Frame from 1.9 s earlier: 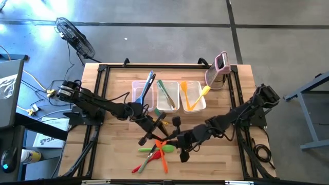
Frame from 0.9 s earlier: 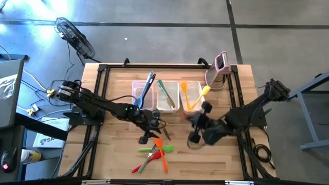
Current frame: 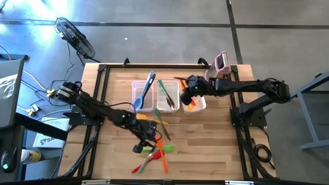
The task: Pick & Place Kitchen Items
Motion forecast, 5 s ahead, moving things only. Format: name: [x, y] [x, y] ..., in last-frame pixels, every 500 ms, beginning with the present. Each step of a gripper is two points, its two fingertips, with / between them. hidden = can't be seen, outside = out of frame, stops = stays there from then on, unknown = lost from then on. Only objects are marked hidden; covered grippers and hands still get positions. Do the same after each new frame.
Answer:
robot's left gripper: [157, 144]/[155, 148] [158, 141]/[156, 145] [159, 139]/[157, 144] [159, 138]/[158, 142] [148, 140]/[147, 145] [132, 143]/[132, 147] [125, 150]/[126, 154] [127, 148]/[127, 152] stops
robot's right gripper: [183, 91]/[183, 91] [186, 93]/[186, 93] [185, 94]/[186, 93] [179, 94]/[183, 89] [177, 99]/[178, 92] [176, 121]/[175, 112] [165, 127]/[168, 119] [162, 131]/[165, 125] [161, 130]/[164, 125] [159, 126]/[161, 120] [159, 125]/[162, 120]

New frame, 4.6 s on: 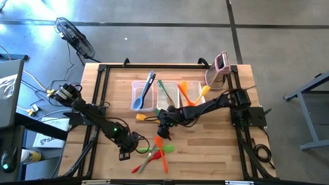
green-handled knife: [163, 124] [163, 124] [163, 124] [163, 123] [164, 124] [166, 123] [169, 121] [166, 110] [163, 99] [159, 83] [160, 79]
robot's right gripper: [158, 126]/[161, 120] [159, 126]/[162, 120] [160, 126]/[163, 121] [162, 128]/[164, 122] [163, 126]/[164, 125] [164, 126]/[164, 125] [164, 126]/[164, 126] [165, 121]/[165, 121] [168, 103]/[168, 103] [161, 88]/[161, 88] [161, 83]/[161, 82]

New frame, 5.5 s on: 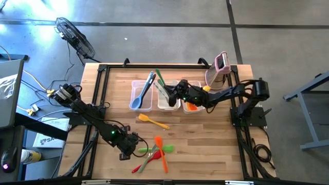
green-handled knife: [163, 84] [163, 86] [164, 90] [164, 92] [164, 95] stops
robot's left gripper: [132, 144]/[132, 148] [132, 143]/[132, 148] [132, 144]/[132, 148] [132, 144]/[132, 148] [132, 144]/[132, 148] [140, 139]/[137, 143] [147, 135]/[145, 139] [147, 132]/[145, 140] [149, 129]/[146, 141] [150, 119]/[147, 130] [152, 116]/[149, 127]
robot's right gripper: [164, 86]/[165, 86] [164, 89]/[164, 89] [166, 91]/[166, 91] [165, 94]/[166, 93] [162, 97]/[164, 94] [165, 119]/[163, 114] [174, 143]/[170, 137] stops

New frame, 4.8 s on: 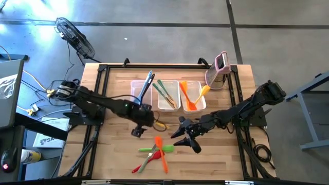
translucent purple container: [141, 96] [141, 96] [141, 96] [140, 92] [139, 90] [140, 88] [141, 86] stops
blue spoon: [141, 91] [141, 91] [141, 91] [141, 88] [140, 85] [142, 84] [143, 83] [142, 81] stops
black spoon: [145, 91] [145, 91] [145, 91] [144, 88] [144, 85] [145, 85] stops
robot's left gripper: [151, 119]/[147, 130] [151, 119]/[148, 129] [151, 119]/[146, 128] [148, 115]/[143, 124] [145, 114]/[141, 123] [146, 117]/[142, 125] [146, 116]/[142, 124] [145, 113]/[141, 121] [145, 112]/[141, 121] [145, 115]/[141, 123] [146, 115]/[142, 124]

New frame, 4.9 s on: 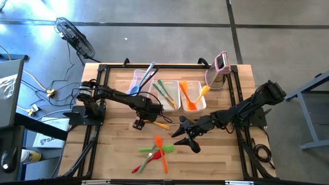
yellow spatula: [153, 122] [153, 122] [153, 121] [152, 122] [151, 124] [149, 126] [143, 129] [153, 127] [159, 120] [161, 138] [170, 158]
robot's left gripper: [146, 115]/[142, 123] [145, 116]/[141, 124] [145, 117]/[141, 124] [143, 119]/[141, 122] [143, 119]/[142, 121] [139, 122]/[138, 125] [132, 125]/[131, 128] [139, 125]/[138, 127] [146, 111]/[146, 114] [156, 127]/[156, 130] [173, 150]/[170, 153]
robot's right gripper: [174, 144]/[172, 138] [174, 144]/[172, 138] [174, 144]/[172, 138] [174, 144]/[172, 138] [174, 144]/[172, 138] [174, 145]/[172, 138] [177, 151]/[174, 145] [191, 166]/[184, 161] [198, 174]/[191, 169] [182, 160]/[178, 152] [192, 162]/[192, 153]

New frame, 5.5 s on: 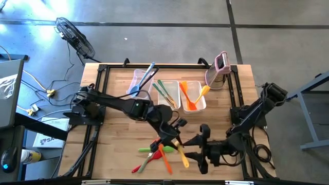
yellow spatula: [181, 153] [186, 146] [187, 144] [188, 141] [193, 134] [190, 109] [188, 90] [188, 92] [188, 94] stops
robot's left gripper: [184, 148]/[181, 151] [186, 144]/[184, 146] [184, 145]/[181, 147] [187, 139]/[179, 148] [171, 119]/[169, 131] [152, 119]/[153, 131] [149, 125]/[150, 137] [149, 123]/[149, 136] [149, 123]/[150, 135] [149, 123]/[150, 135] [145, 131]/[146, 144]
robot's right gripper: [183, 155]/[183, 146] [178, 150]/[178, 142] [179, 146]/[179, 145] [179, 143]/[179, 142] [188, 129]/[188, 129] [191, 106]/[191, 106] [187, 95]/[187, 95] [188, 96]/[188, 96] [187, 96]/[188, 95] [181, 98]/[185, 93] [176, 110]/[176, 101]

